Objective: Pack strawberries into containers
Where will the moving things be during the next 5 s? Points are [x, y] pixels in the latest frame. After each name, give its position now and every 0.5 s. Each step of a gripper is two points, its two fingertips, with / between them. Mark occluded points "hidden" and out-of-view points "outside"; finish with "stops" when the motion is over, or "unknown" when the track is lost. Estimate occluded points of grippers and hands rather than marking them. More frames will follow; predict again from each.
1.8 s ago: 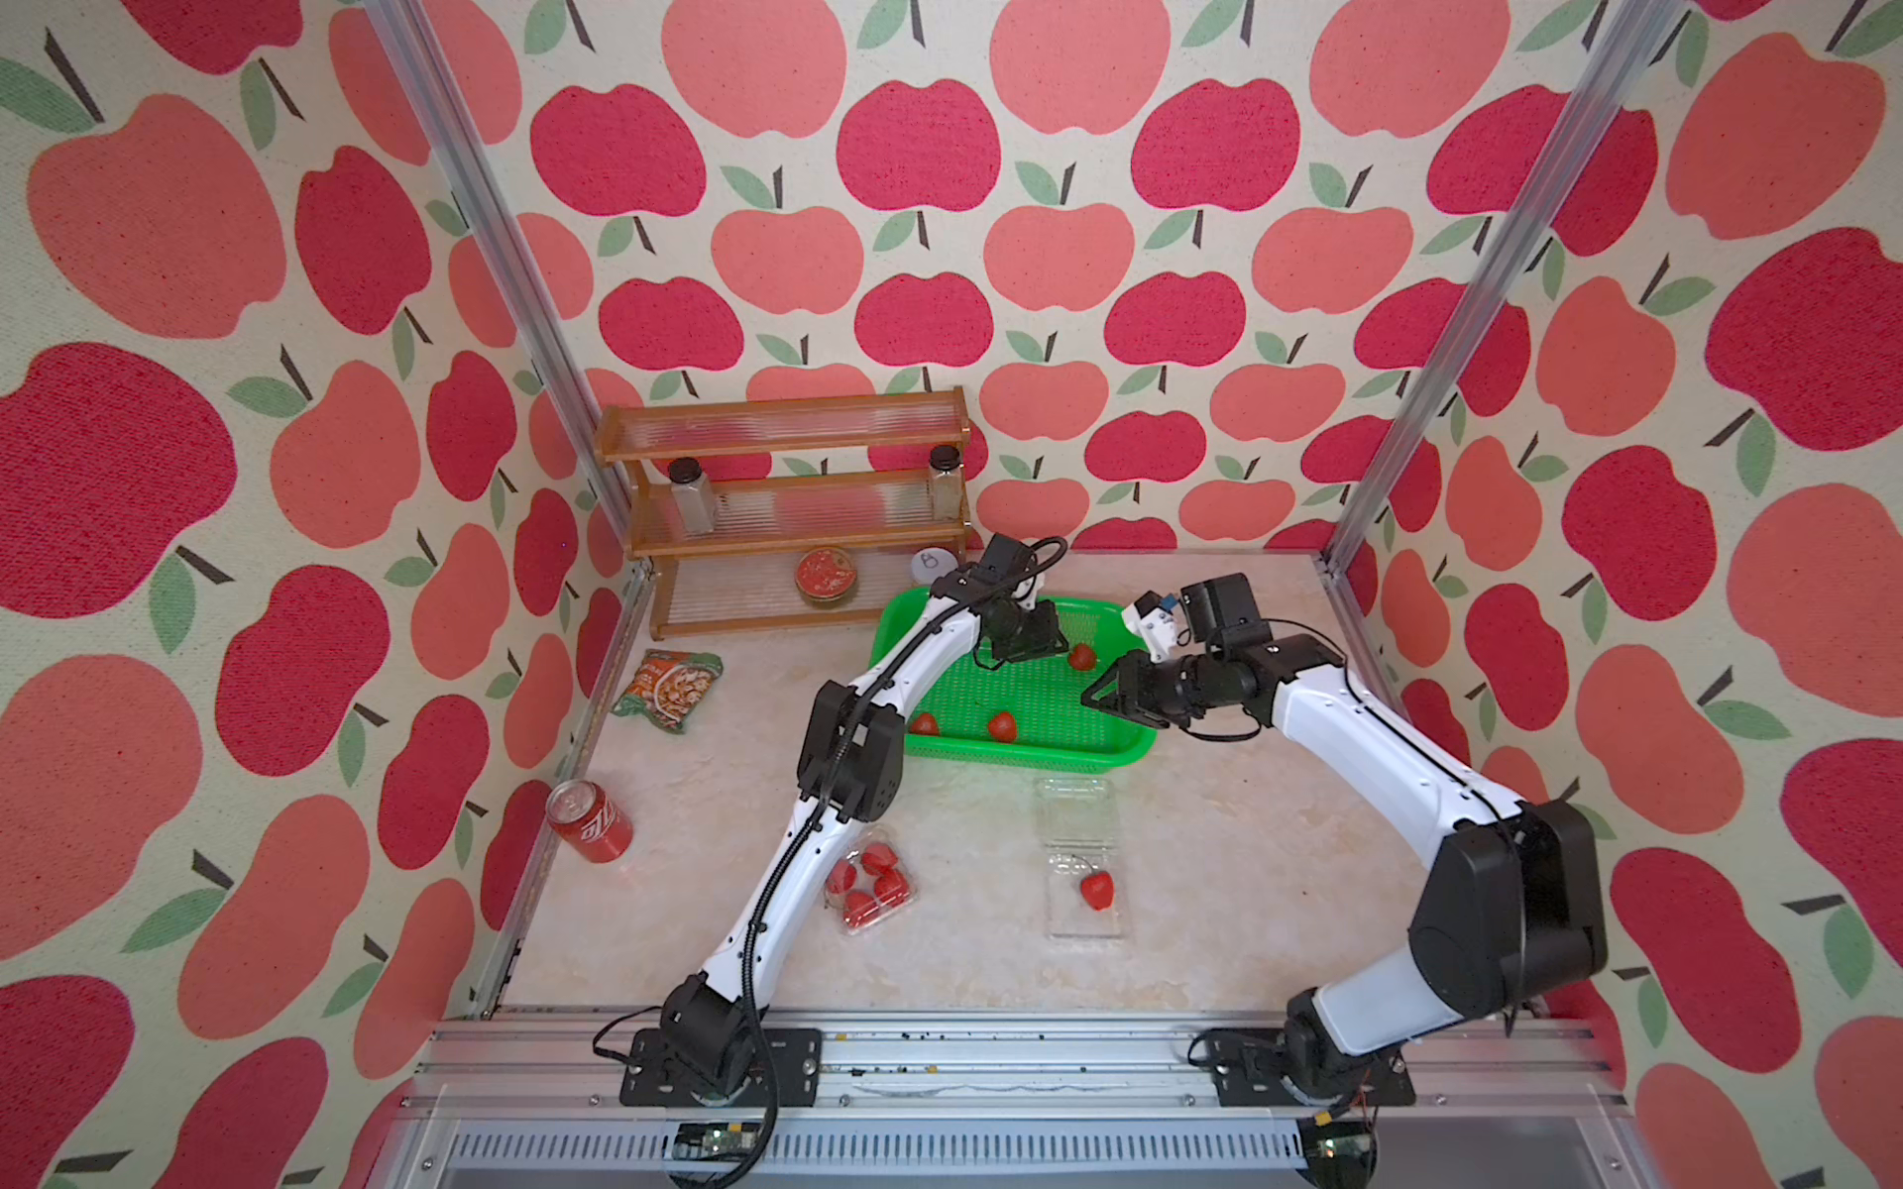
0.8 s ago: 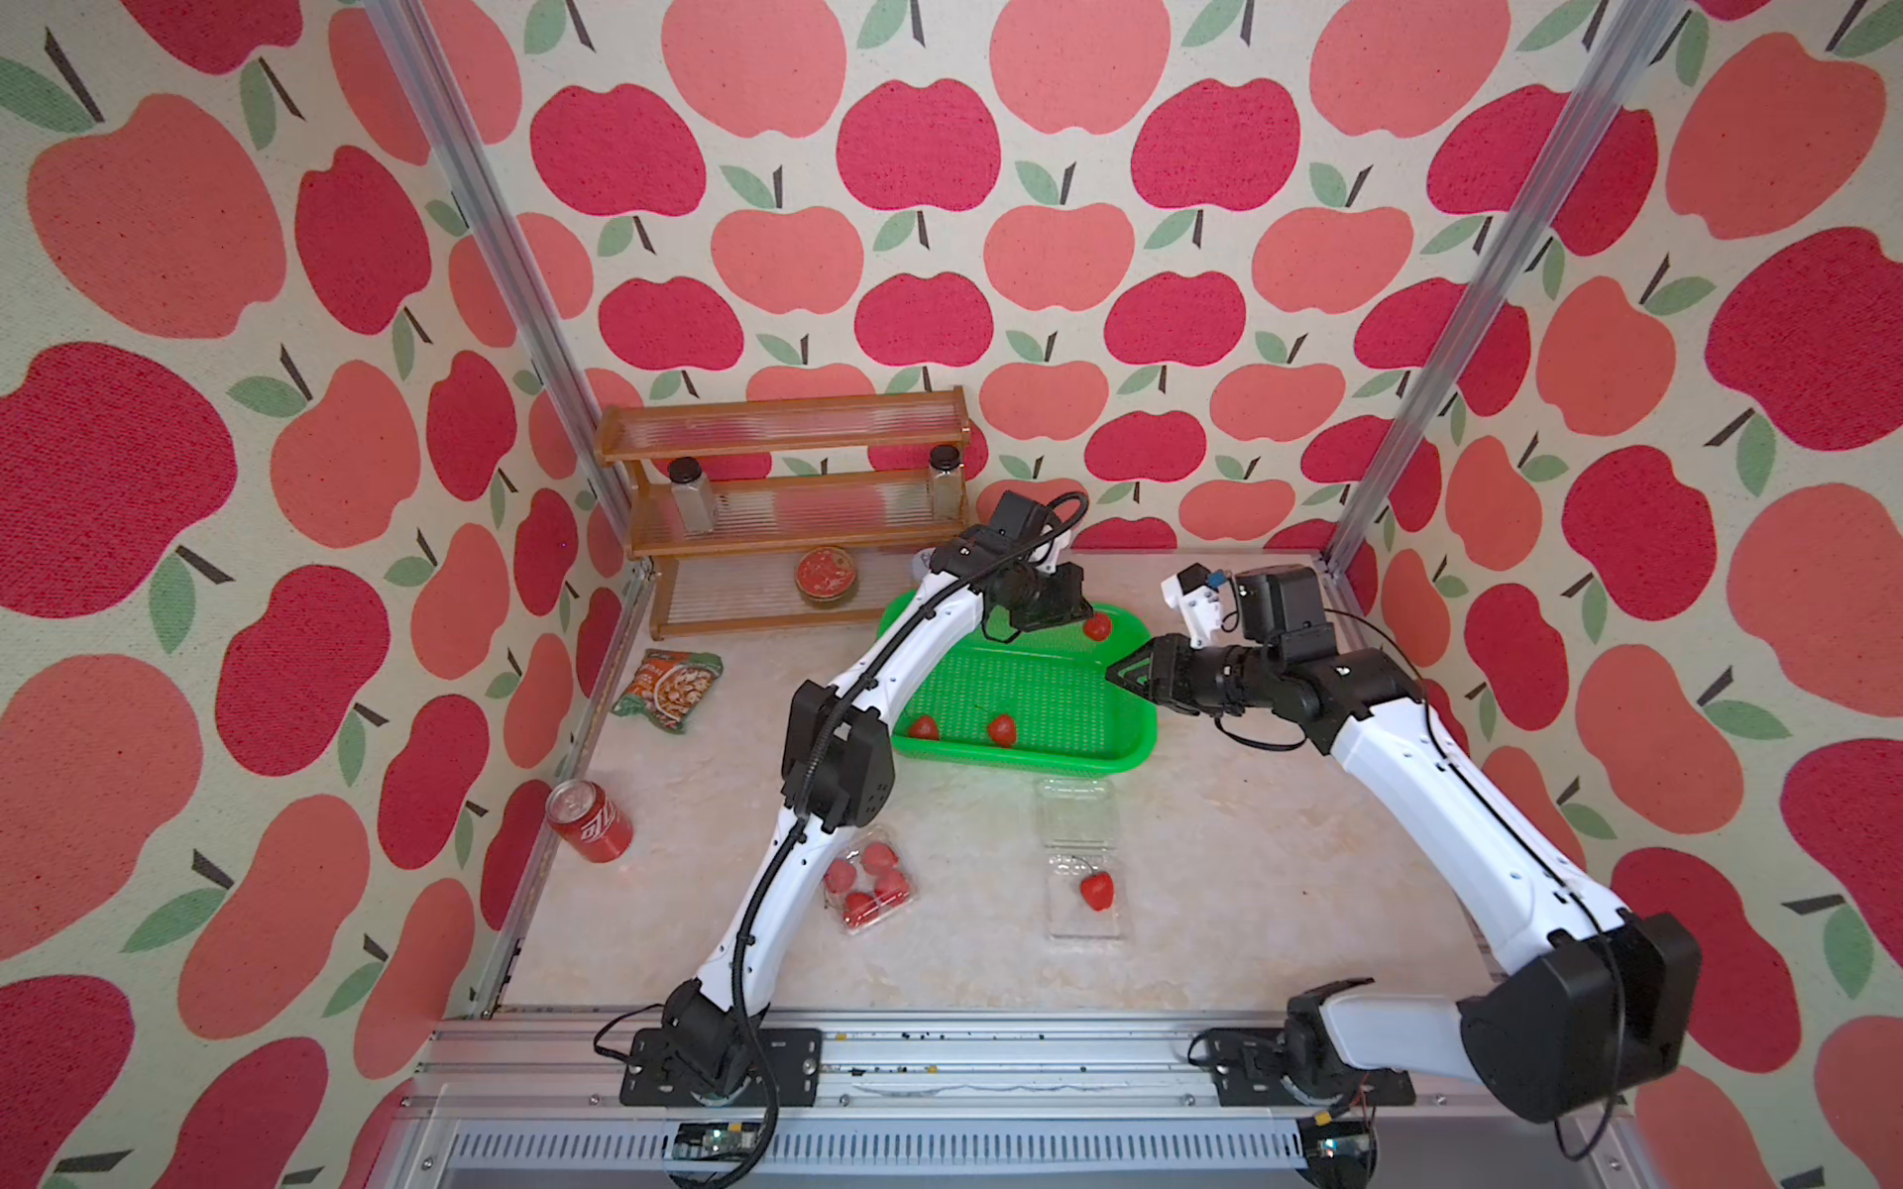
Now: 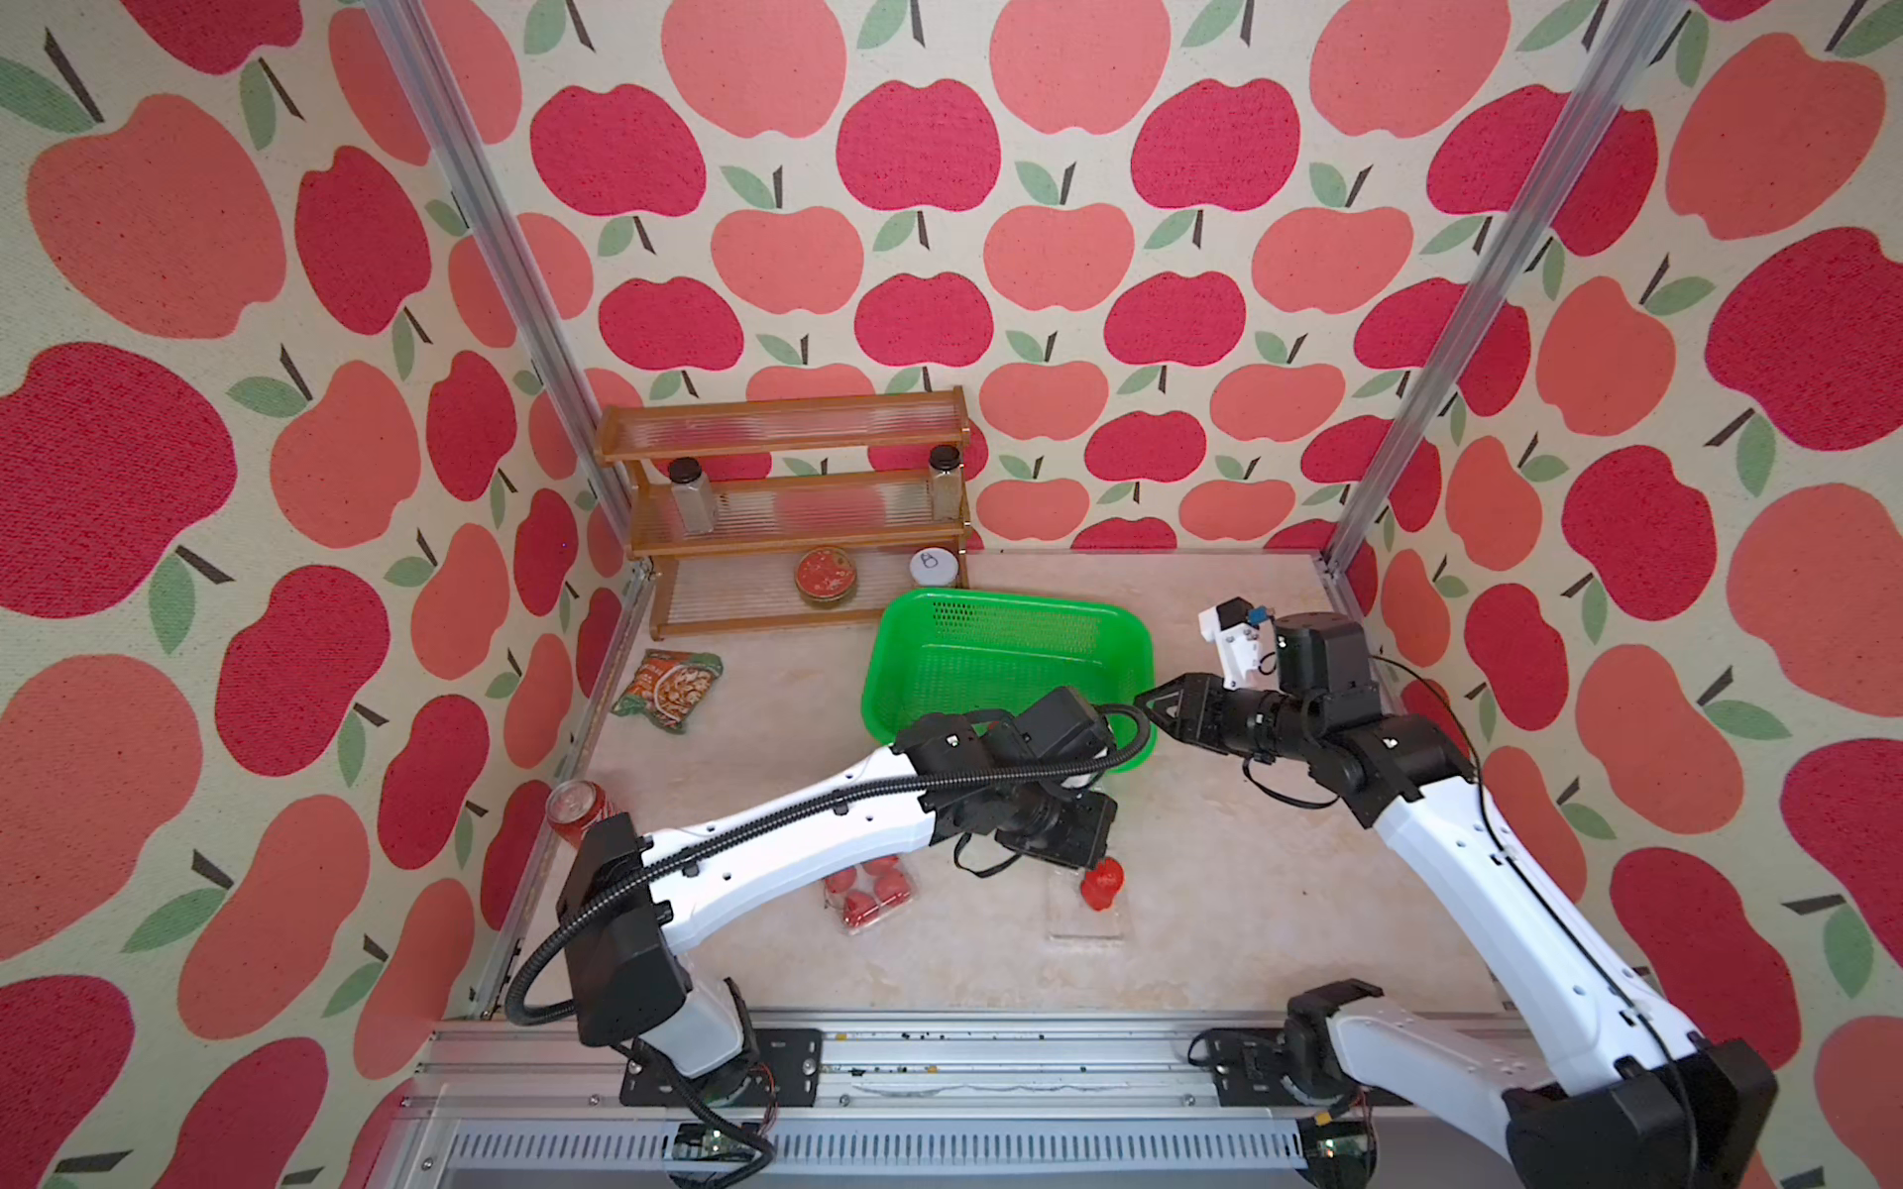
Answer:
red strawberry: [1106, 874] [1079, 910] stops
red strawberry: hidden [1002, 728] [1002, 728] [1002, 728] [1002, 728] [1002, 728] [1003, 723] [1010, 685] [1049, 780] hidden [1067, 883]
robot's left gripper: [1098, 848]/[1099, 848] [1079, 895]/[1080, 895] [1059, 867]/[1106, 874] [905, 722]/[947, 703] [894, 710]/[932, 690] [903, 711]/[939, 691] [898, 719]/[934, 699] [889, 722]/[925, 701] [903, 726]/[942, 708] stops
robot's right gripper: [1137, 700]/[1154, 707] [1140, 719]/[1157, 726] [1108, 726]/[1130, 732] [992, 682]/[1025, 688] [983, 696]/[1015, 699] [974, 714]/[1004, 708] [978, 714]/[993, 709] [995, 680]/[995, 680] [1044, 734]/[1044, 734] [1079, 851]/[1079, 851] [1056, 858]/[1075, 851]

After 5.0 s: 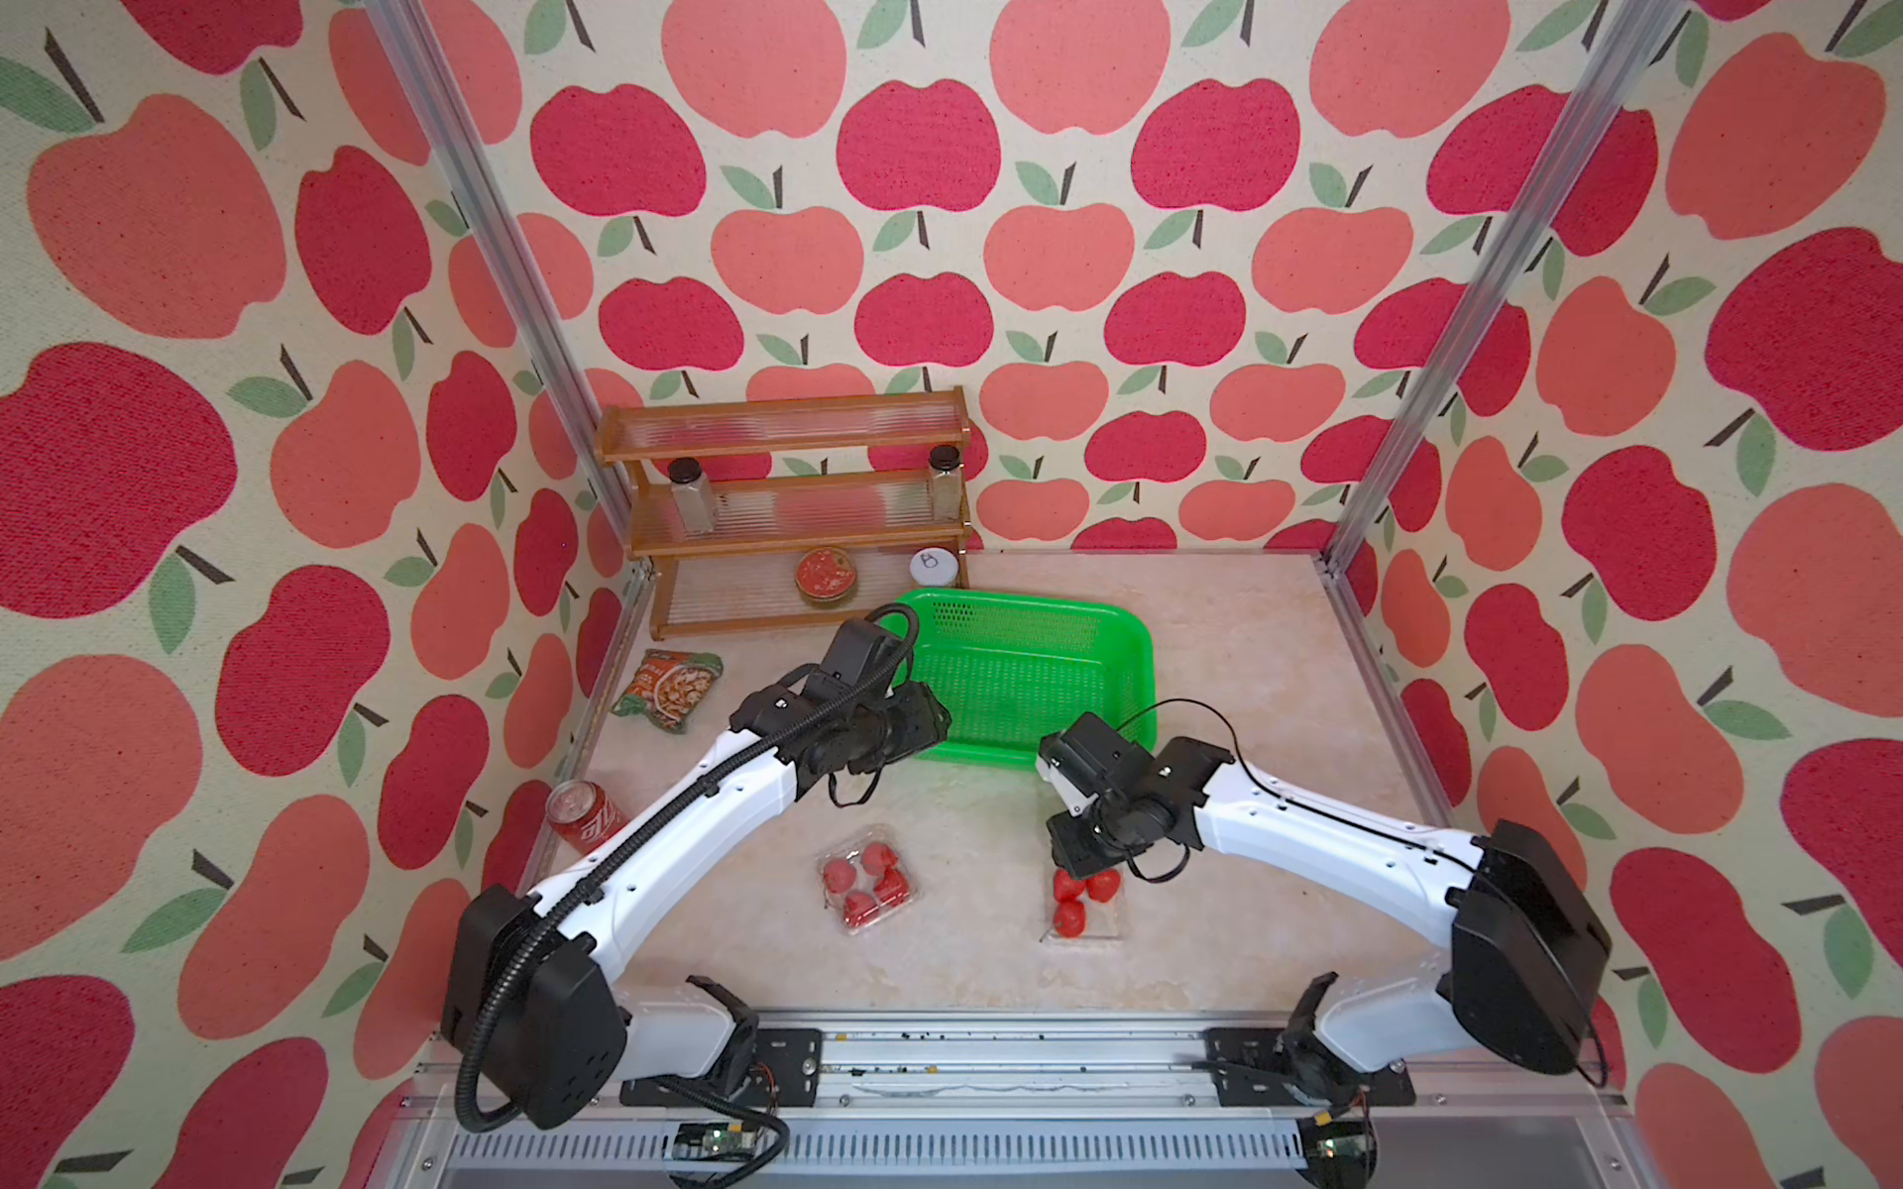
robot's left gripper: [906, 737]/[946, 719] [868, 724]/[906, 700] [864, 705]/[898, 681] stops
robot's right gripper: [1056, 858]/[1075, 851] [986, 686]/[1022, 678] [933, 692]/[965, 689] [914, 717]/[944, 714] [907, 737]/[937, 733] [901, 734]/[930, 729] [902, 731]/[925, 727] [914, 724]/[933, 724] [935, 686]/[955, 688] [922, 701]/[949, 698] [907, 731]/[936, 725]

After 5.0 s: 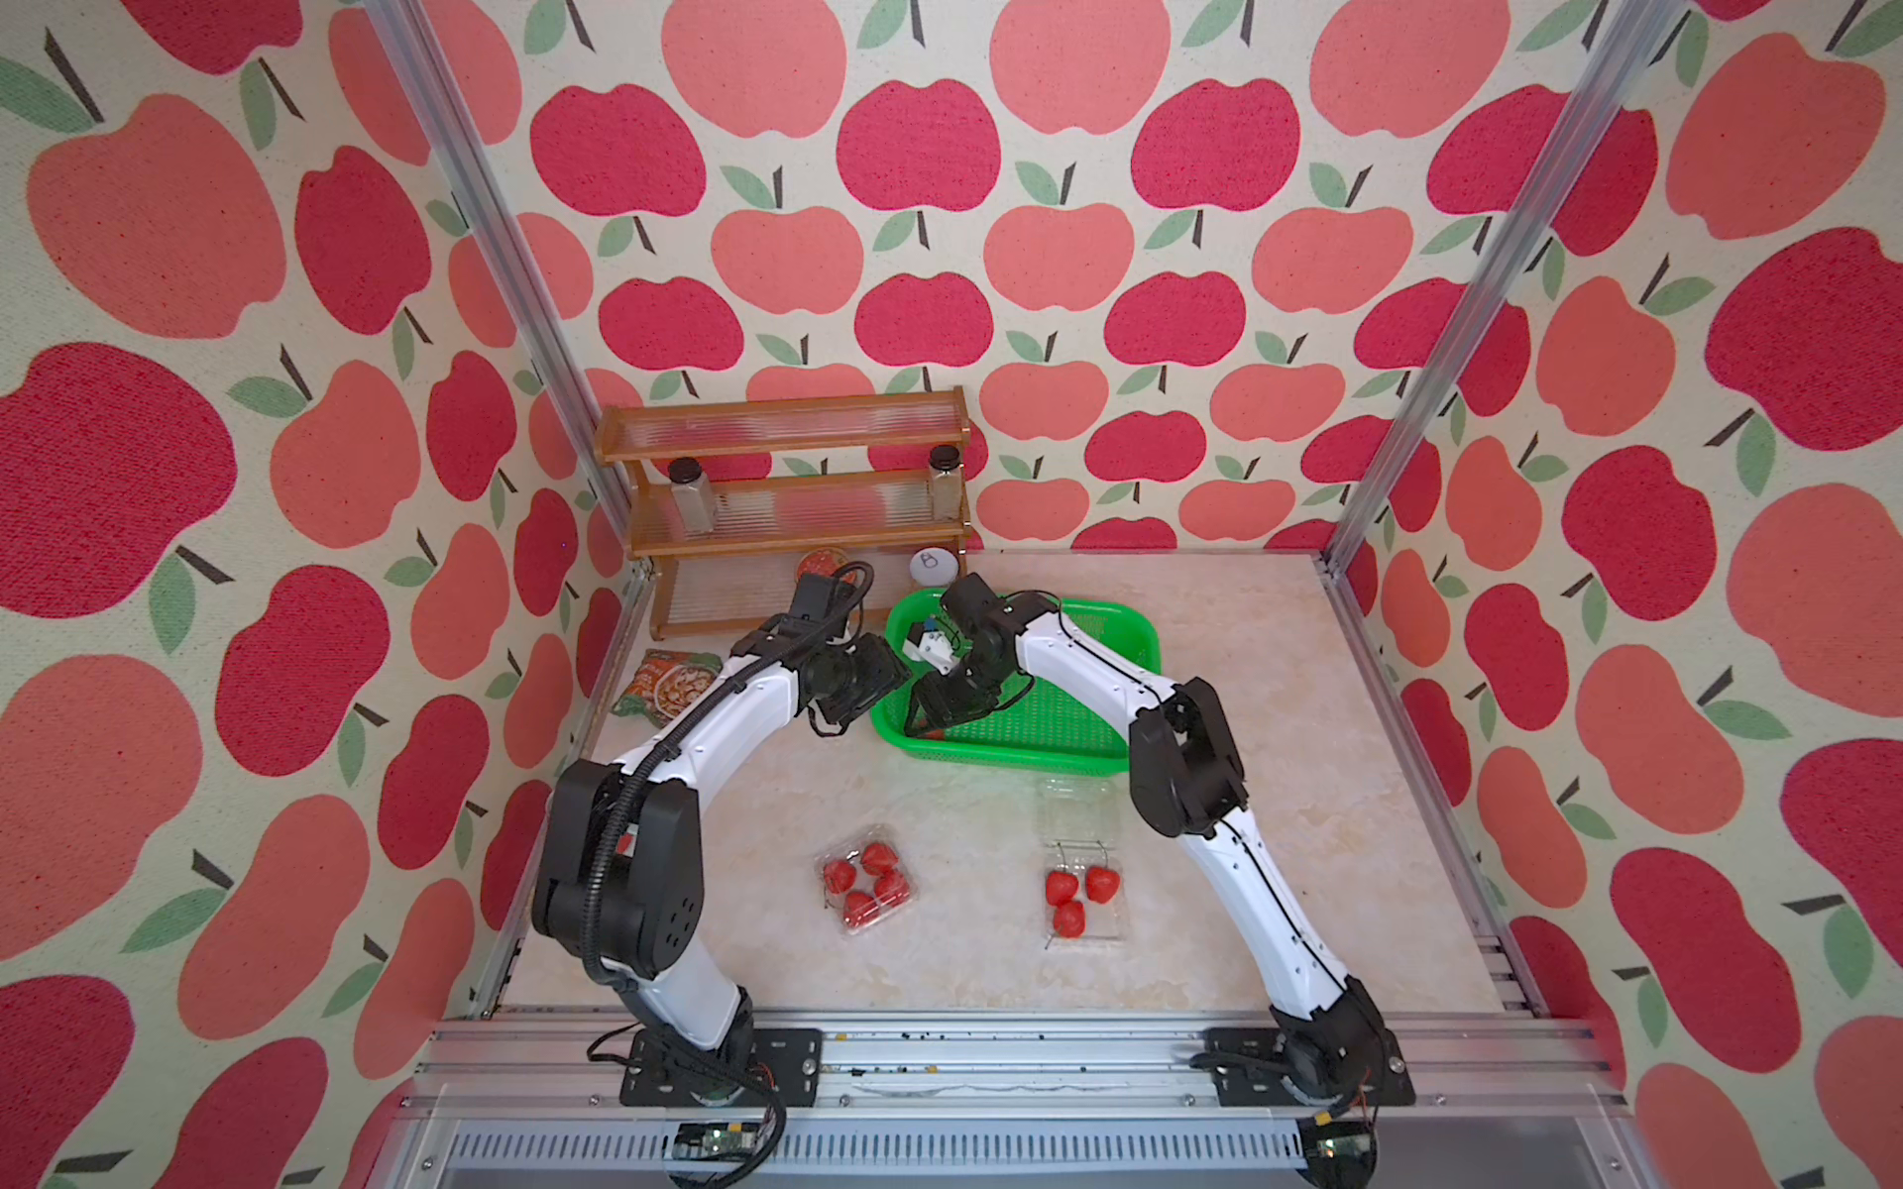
red strawberry: [931, 725] [928, 725] [937, 713] [947, 700] [966, 677] [1015, 718] [1083, 888] [1163, 1005] [1222, 981] hidden [1225, 868]
green plastic basket: [1017, 681] [1017, 681] [1017, 681] [1017, 681] [1017, 681] [1017, 681] [1017, 681] [1017, 681] [1021, 675] [1032, 658] [1041, 645]
robot's left gripper: [875, 699]/[908, 674] [875, 700]/[908, 675] [875, 700]/[908, 676] [873, 699]/[905, 675] [869, 695]/[902, 670] [873, 681]/[909, 657] [933, 731]/[976, 717] [977, 789]/[1021, 778] [988, 800]/[1031, 790] [979, 746]/[1018, 733] [1005, 739]/[1041, 726]
robot's right gripper: [907, 732]/[935, 725] [907, 738]/[935, 728] [913, 734]/[934, 726] [932, 695]/[952, 691] [949, 670]/[971, 668] [997, 716]/[1020, 711] [1064, 873]/[1090, 863] [1084, 910]/[1113, 901] [1110, 914]/[1153, 904] [1191, 920]/[1267, 931] [1219, 865]/[1290, 897]

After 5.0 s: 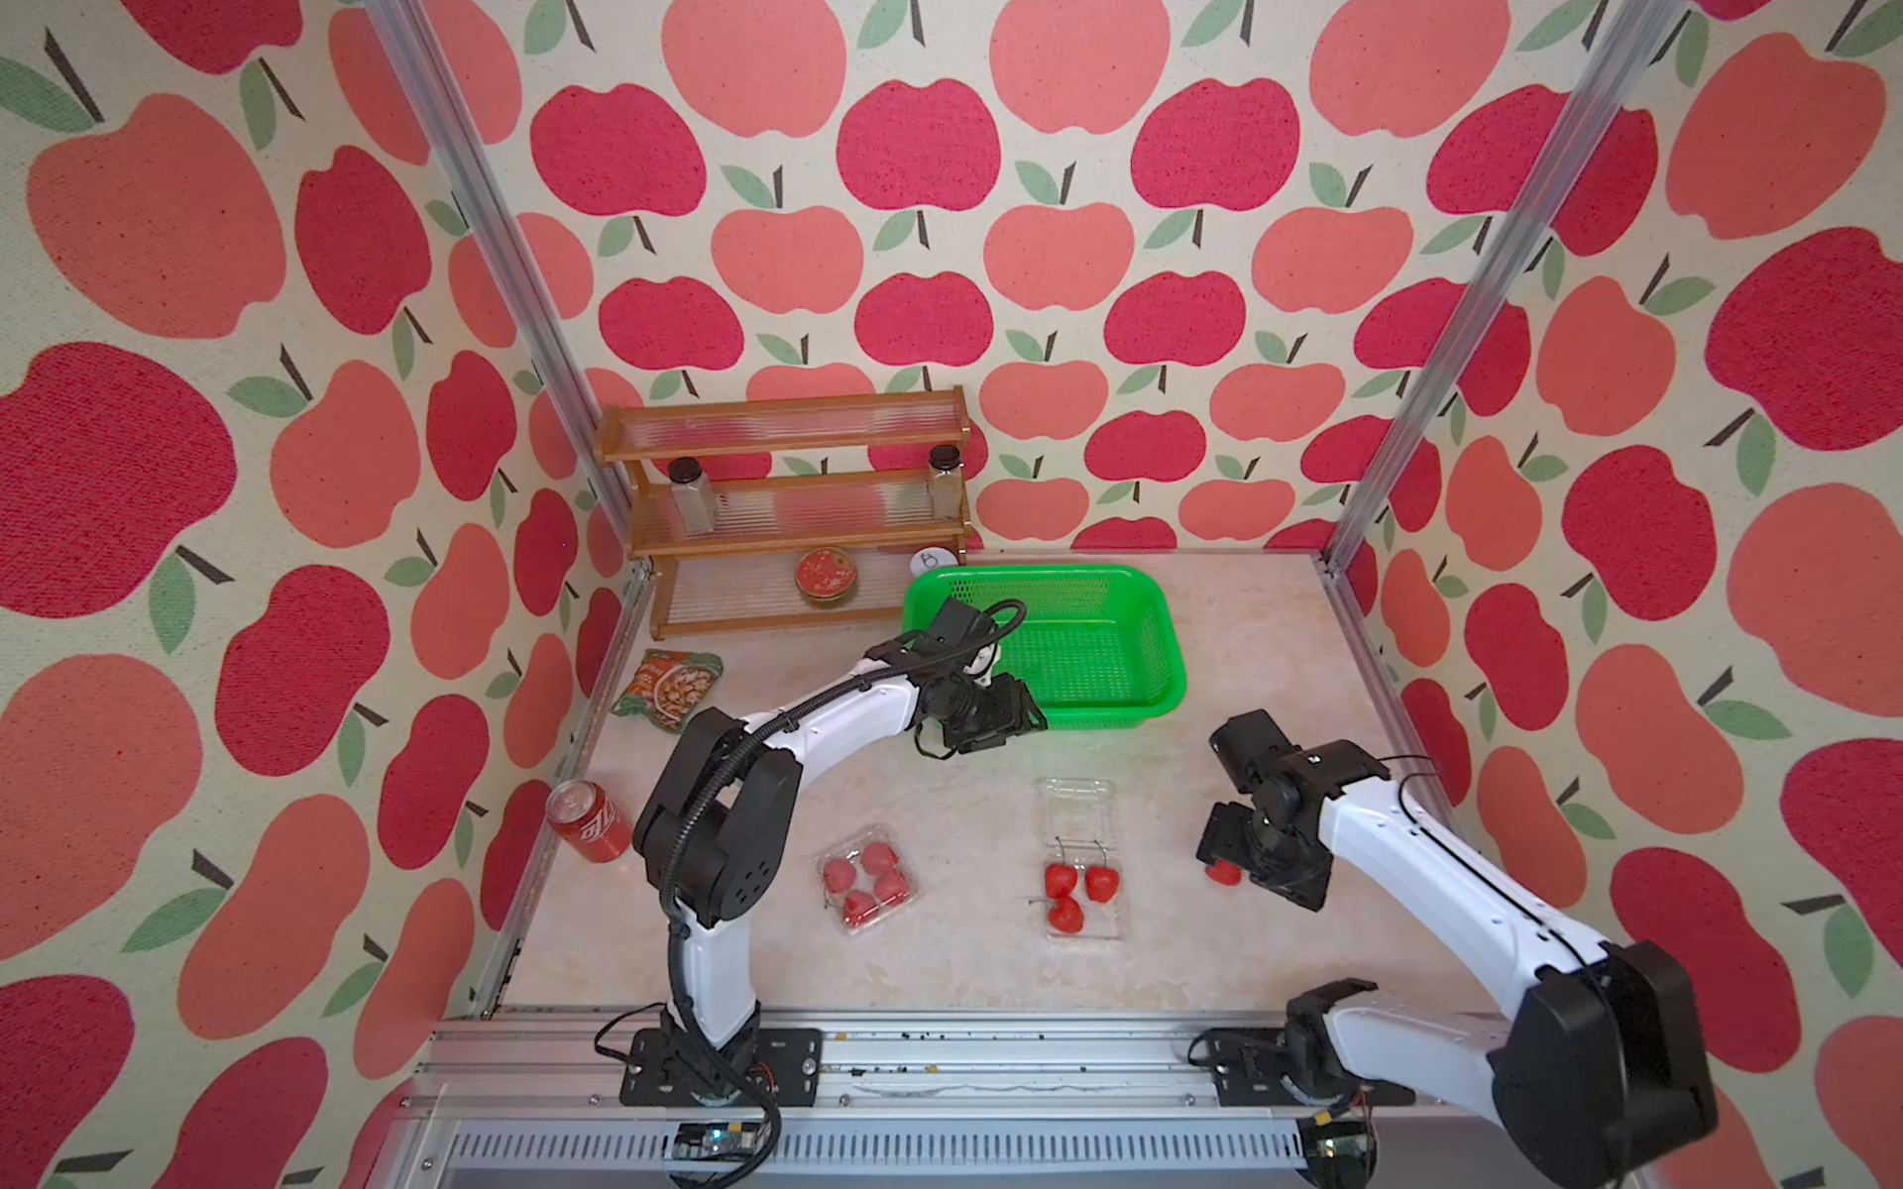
red strawberry: [1225, 868] [1225, 868] [1223, 863] [1221, 861] [1217, 856] [1220, 855] [1222, 850] hidden hidden [1093, 910] [1099, 922]
robot's left gripper: [1007, 738]/[1043, 725] [1025, 725]/[1059, 713] [1021, 730]/[1055, 717] [1018, 733]/[1052, 720] [1016, 737]/[1050, 724] [1016, 736]/[1050, 722] [1015, 734]/[1050, 721] [1015, 729]/[1052, 717] [1013, 742]/[1053, 731] [999, 743]/[1040, 732] [1002, 820]/[1044, 817]
robot's right gripper: [1217, 861]/[1286, 893] [1191, 844]/[1251, 873] [1182, 858]/[1236, 882] [1186, 851]/[1237, 874] [1195, 850]/[1235, 869] [1202, 850]/[1235, 866] [1209, 831]/[1240, 847] [1148, 869]/[1182, 875] [1088, 890]/[1120, 890] [1066, 891]/[1114, 891] [1113, 835]/[1159, 851]

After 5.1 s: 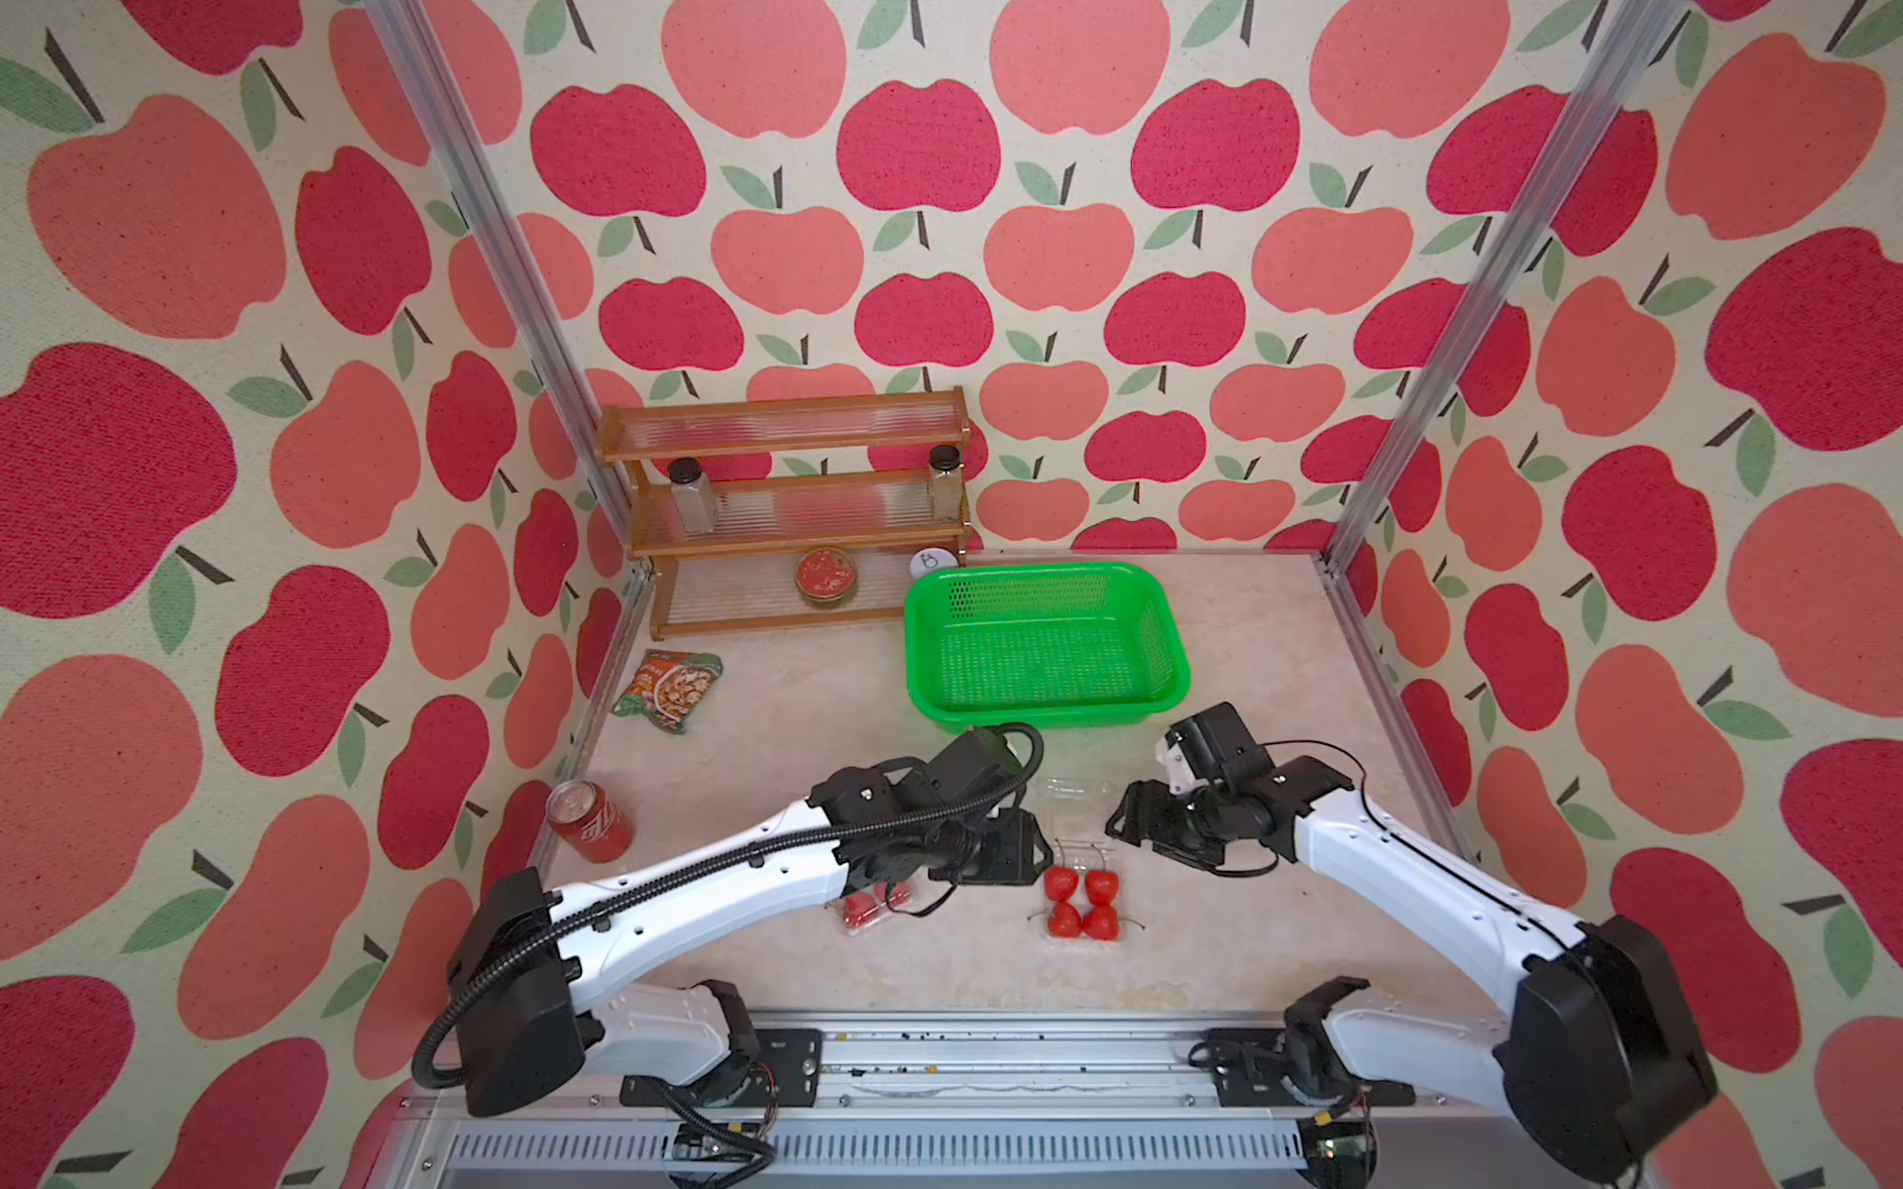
red strawberry: [1061, 883] hidden hidden hidden hidden hidden hidden hidden hidden [1006, 867] [990, 852]
red strawberry: [1100, 924] [1101, 923] [1103, 921] [1105, 920] [1105, 917] [1101, 914] [1086, 901] [1073, 890] [1068, 891] [1039, 892] [991, 891]
red strawberry: [1100, 886] [1101, 885] [1103, 883] [1101, 879] [1098, 877] [1092, 876] hidden [1050, 859] [1048, 859] [1036, 865] [1017, 876]
clear plastic clamshell container: [1076, 859] [1077, 858] [1079, 856] [1077, 852] [1074, 849] [1067, 847] [1047, 846] [1028, 844] [1020, 846] stops
robot's left gripper: [1009, 859]/[1047, 859] [1038, 974]/[1047, 975] [1072, 970]/[1079, 971] [1079, 964]/[1085, 964] [1077, 964]/[1083, 964] [1067, 962]/[1073, 962] [1046, 950]/[1050, 950] [1023, 941]/[1027, 941] [980, 902]/[985, 901] [949, 878]/[956, 876] [940, 886]/[949, 883]
robot's right gripper: [1108, 828]/[1152, 845] [1096, 802]/[1132, 821] [1078, 795]/[1108, 811] [1076, 793]/[1103, 808] [1069, 787]/[1093, 799] [1068, 781]/[1091, 792] [1051, 795]/[1072, 806] [1028, 806]/[1048, 816] [1061, 837]/[1090, 848] [1039, 905]/[1072, 911] [999, 908]/[1038, 912]

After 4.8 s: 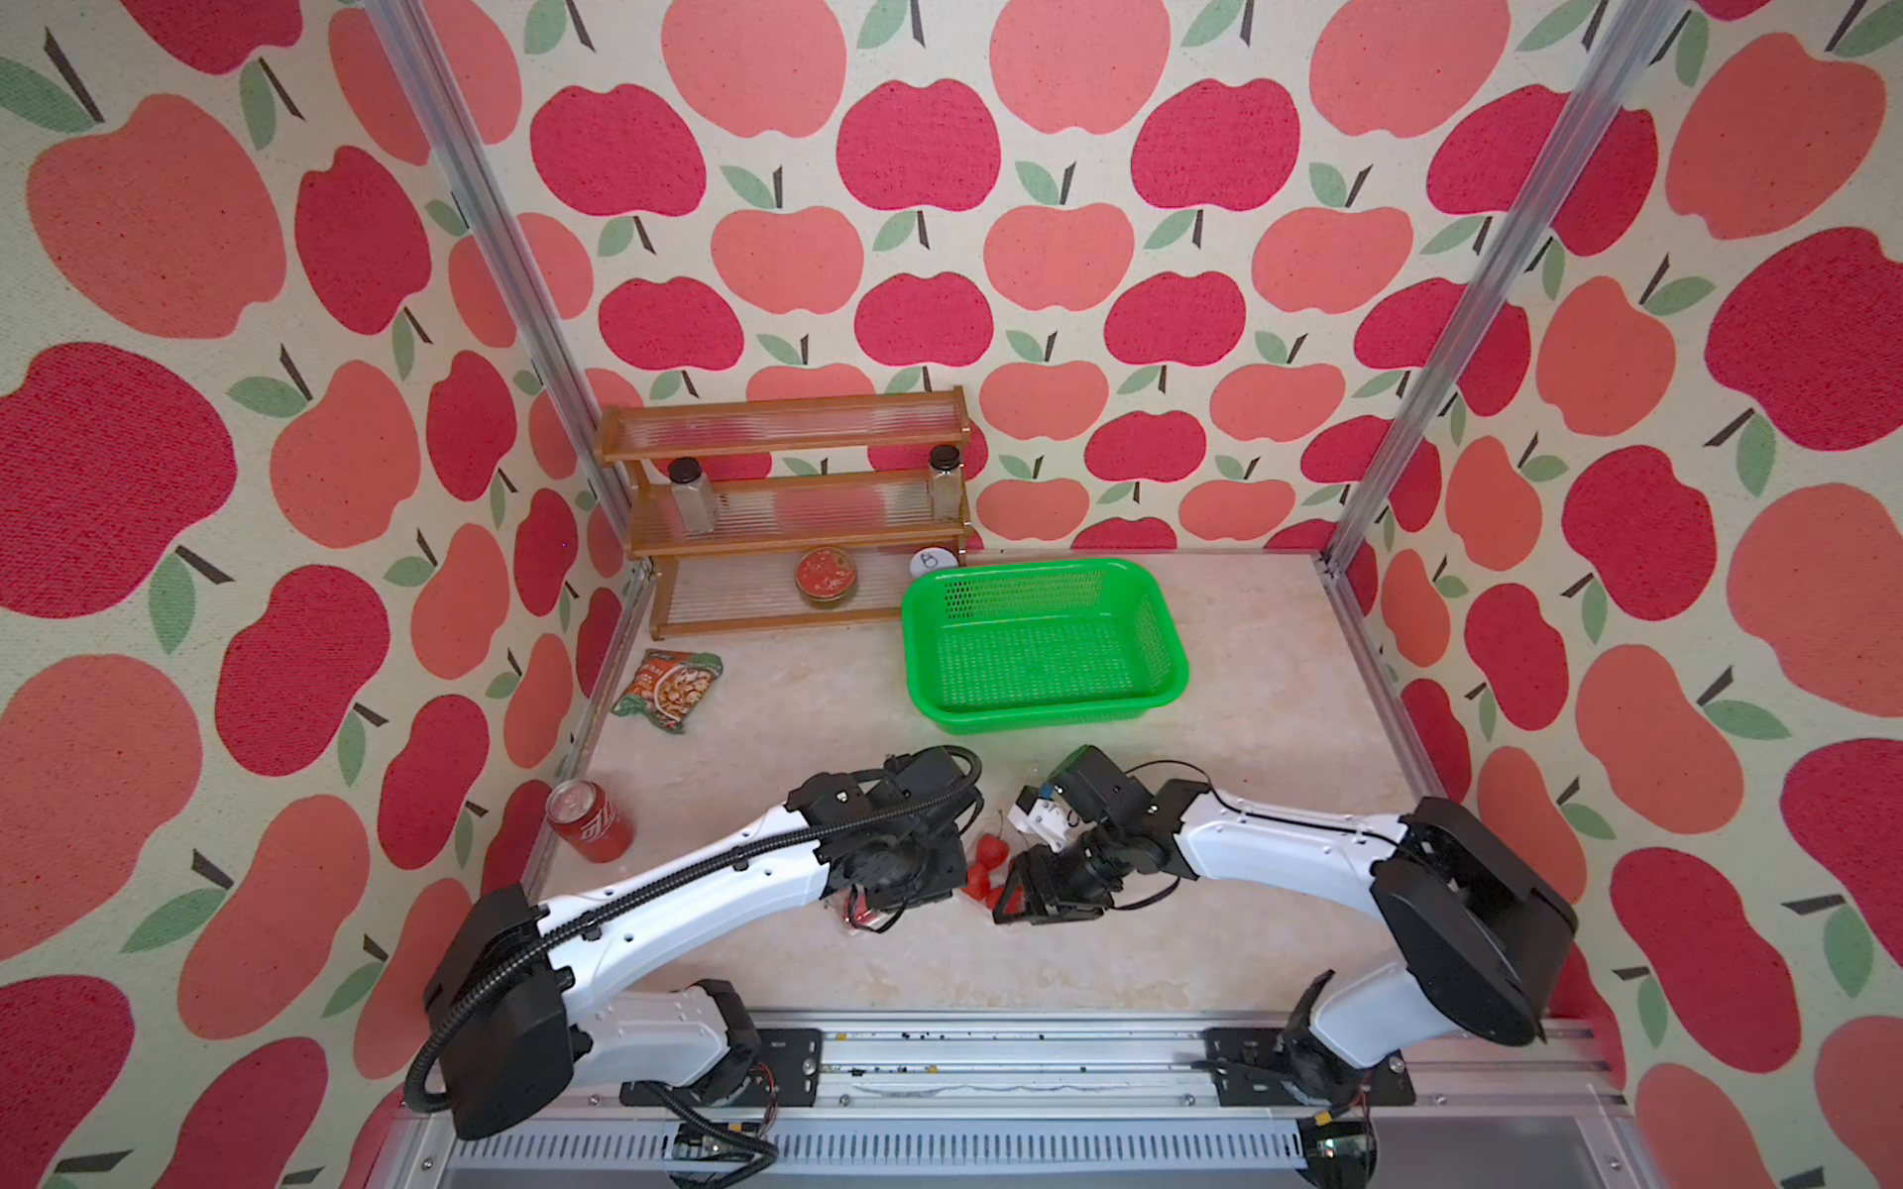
red strawberry: hidden hidden hidden [972, 883] [976, 892] [985, 911] stops
red strawberry: [987, 886] [999, 901] [999, 901] [1002, 898] [1009, 905] [1024, 919] stops
robot's left gripper: [940, 885]/[948, 883] [952, 898]/[966, 895] [951, 899]/[969, 894] [949, 895]/[966, 890] [949, 890]/[967, 885] [938, 882]/[962, 874] [948, 801]/[981, 790] [984, 780]/[1015, 773] stops
robot's right gripper: [997, 917]/[1031, 920] [1068, 872]/[1106, 889] [1061, 810]/[1091, 832] [1056, 799]/[1071, 813] [1053, 813]/[1055, 813] stops

